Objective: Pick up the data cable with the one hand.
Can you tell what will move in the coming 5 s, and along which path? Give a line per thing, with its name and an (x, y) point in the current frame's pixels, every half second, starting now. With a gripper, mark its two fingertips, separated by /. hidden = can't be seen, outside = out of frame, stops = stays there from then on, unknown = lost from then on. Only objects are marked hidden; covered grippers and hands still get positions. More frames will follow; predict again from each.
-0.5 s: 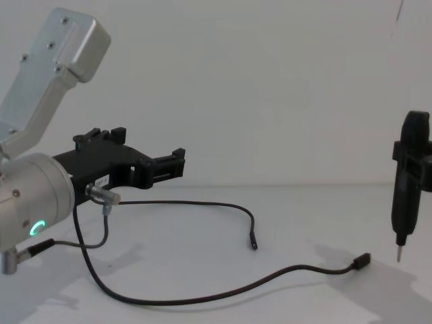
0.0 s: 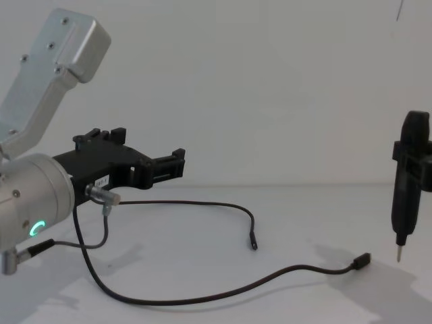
left gripper: (180, 163)/(119, 136) (185, 166)/(125, 138) (189, 169)/(130, 140) (194, 171)/(136, 142) (221, 194)/(168, 165) (252, 217)/(202, 186) (272, 238)/(223, 211) (288, 267)/(240, 236) (297, 277)/(253, 247) (296, 278)/(266, 256) (284, 271)/(277, 265)

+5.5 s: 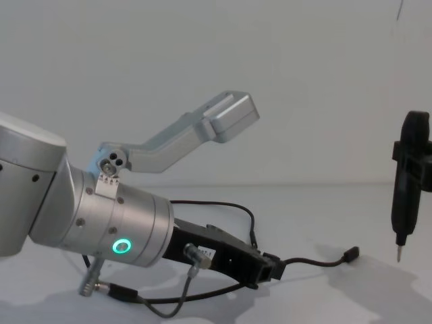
black data cable: (198, 255) (199, 248) (200, 229) (201, 207) (201, 201) (201, 198) stops
black voltage tester pen: (408, 181) (418, 131) (428, 81) (428, 70) (427, 50) (423, 45) (418, 49) (412, 53) stops
left gripper: (281, 270)/(278, 265) (286, 254)/(281, 248) (281, 218)/(278, 211) (274, 182)/(271, 174) (272, 170)/(269, 161) (271, 165)/(268, 156) stops
right gripper: (398, 151)/(416, 148) (410, 100)/(428, 99) (425, 42)/(431, 45) (428, 31)/(431, 35) (427, 11)/(431, 16) (424, 5)/(431, 10) (419, 8)/(430, 13) (414, 11)/(429, 16) stops

